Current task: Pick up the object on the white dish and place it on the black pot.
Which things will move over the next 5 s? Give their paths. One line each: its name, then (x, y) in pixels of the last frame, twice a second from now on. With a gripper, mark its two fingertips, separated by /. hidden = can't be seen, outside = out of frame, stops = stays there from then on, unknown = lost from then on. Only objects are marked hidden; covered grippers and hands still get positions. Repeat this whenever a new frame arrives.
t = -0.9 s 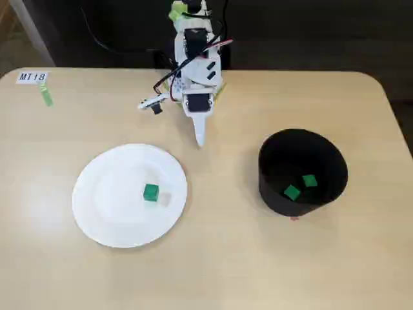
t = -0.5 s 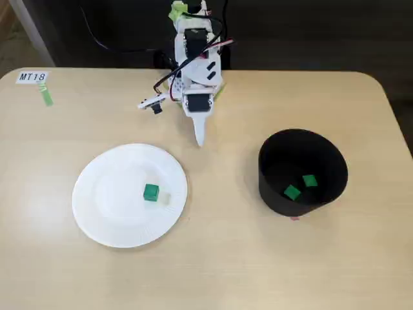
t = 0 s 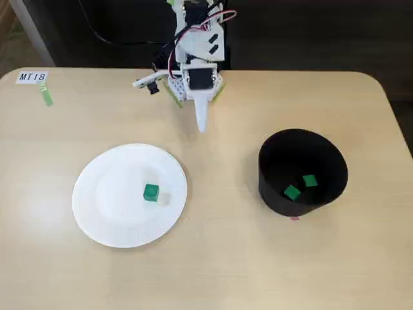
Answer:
small green cube: (151, 192) (151, 192) (151, 192) (151, 192) (151, 192) (151, 190) (160, 178) (189, 167) (239, 168) (290, 168) (298, 167)
gripper: (201, 129)/(201, 129) (181, 130)/(181, 131) (163, 148)/(163, 148) (159, 171)/(159, 171) (156, 173)/(154, 192) (154, 180)/(153, 192) (151, 177)/(150, 185) (221, 154)/(226, 158) (310, 149)/(320, 150) (308, 164)/(317, 167) (306, 163)/(331, 170)

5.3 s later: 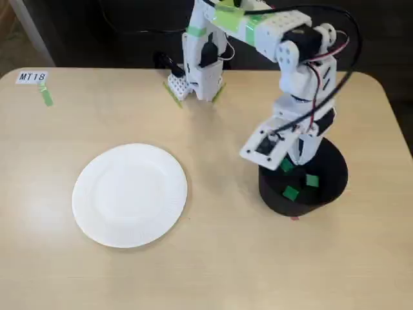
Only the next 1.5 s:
gripper: (299, 162)/(300, 163) (230, 111)/(230, 111) (206, 120)/(206, 120) (199, 135)/(199, 135)

